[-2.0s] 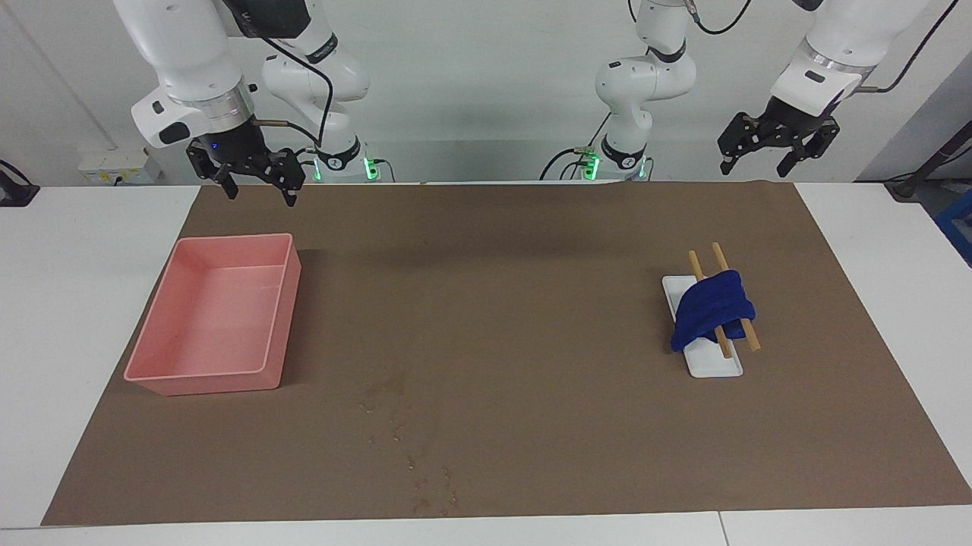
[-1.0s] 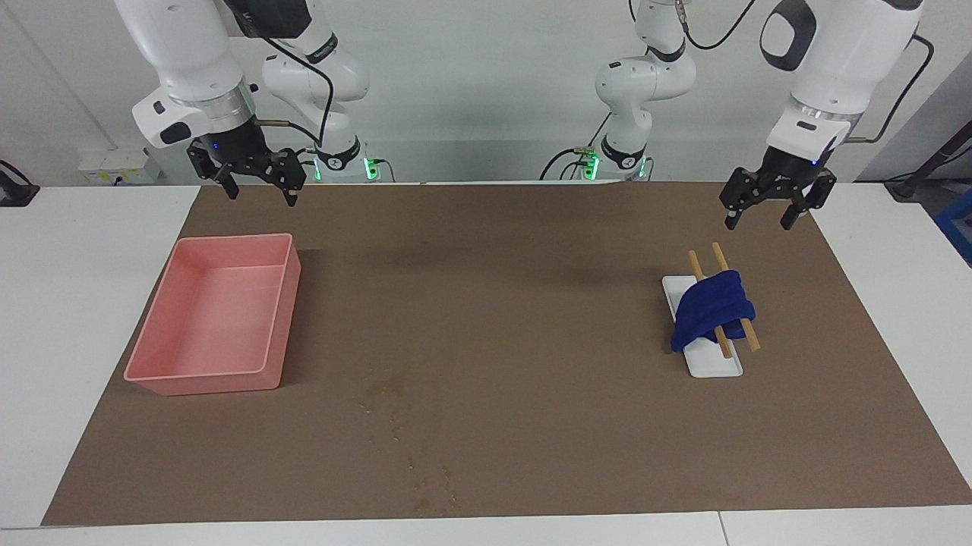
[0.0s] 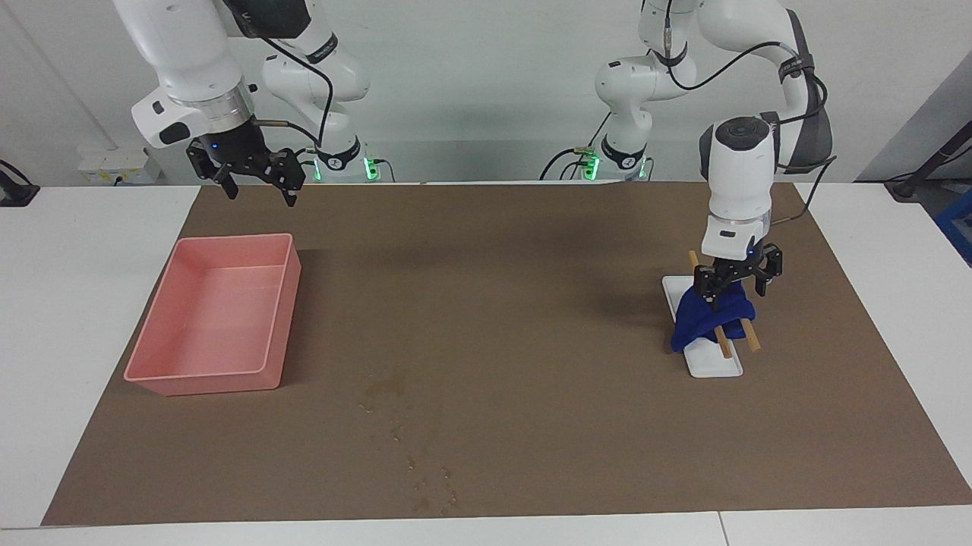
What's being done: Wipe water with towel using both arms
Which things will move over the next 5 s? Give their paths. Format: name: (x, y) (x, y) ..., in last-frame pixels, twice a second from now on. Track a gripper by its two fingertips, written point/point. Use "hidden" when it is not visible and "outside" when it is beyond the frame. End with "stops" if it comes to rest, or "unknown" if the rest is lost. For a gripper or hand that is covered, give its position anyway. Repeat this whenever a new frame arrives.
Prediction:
blue towel: (712, 309) (712, 310) (712, 311) (714, 311) (707, 300) (658, 270) (558, 256) (507, 251) (463, 233) (456, 229) (454, 229)
robot's left gripper: (717, 309)/(761, 295) (718, 310)/(751, 300) (731, 309)/(748, 304) (741, 306)/(745, 305) (733, 296)/(737, 295) (691, 252)/(692, 250) (583, 228)/(581, 225) (530, 220)/(527, 217) (482, 202)/(480, 198) (474, 195)/(472, 192) (482, 197)/(475, 187)
robot's right gripper: (236, 195)/(290, 202) (236, 195)/(290, 202) (236, 195)/(290, 202) (234, 195)/(288, 202) (232, 195)/(286, 202) (249, 197)/(301, 203) (348, 191)/(384, 208) (428, 194)/(445, 221) (462, 198)/(473, 229) (472, 212)/(478, 226) (472, 215)/(475, 223)

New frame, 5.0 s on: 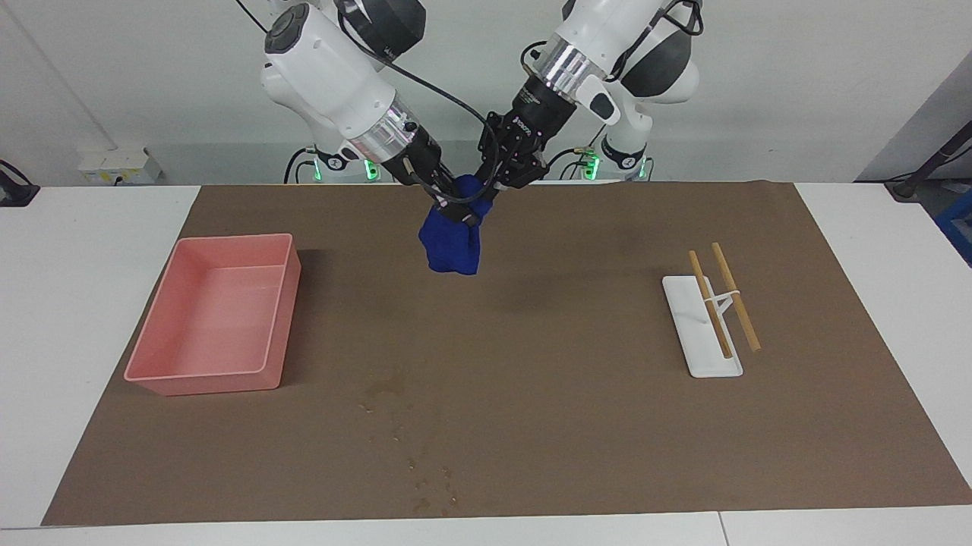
blue towel: (454, 229) (433, 258) (399, 347) (384, 406) (382, 413) (381, 397) (387, 370) (387, 348) (379, 320) (327, 290) (238, 269)
robot's left gripper: (486, 199)/(477, 187) (542, 221)/(533, 195) (619, 231)/(644, 212) (686, 211)/(735, 208) (711, 184)/(766, 183) (720, 178)/(775, 178) (728, 185)/(783, 186) stops
robot's right gripper: (471, 216)/(474, 223) (450, 246)/(454, 251) (417, 337)/(424, 341) (392, 399)/(399, 403) (396, 394)/(403, 398) (390, 374)/(396, 379) (395, 348)/(400, 354) (392, 324)/(397, 329) (388, 298)/(394, 303) (352, 256)/(357, 262) (247, 248)/(252, 252)

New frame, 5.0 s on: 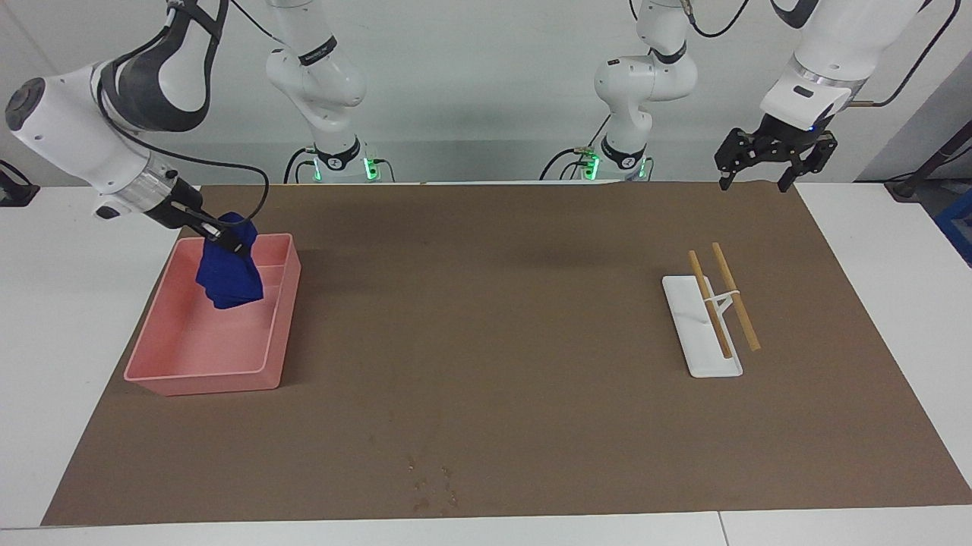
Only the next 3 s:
blue towel: (229, 267) (228, 288) stops
robot's right gripper: (242, 249)/(247, 253) (236, 273)/(241, 276) (229, 273)/(246, 280) (206, 244)/(243, 254) (209, 209)/(260, 218) (222, 201)/(279, 206) (220, 185)/(275, 191)

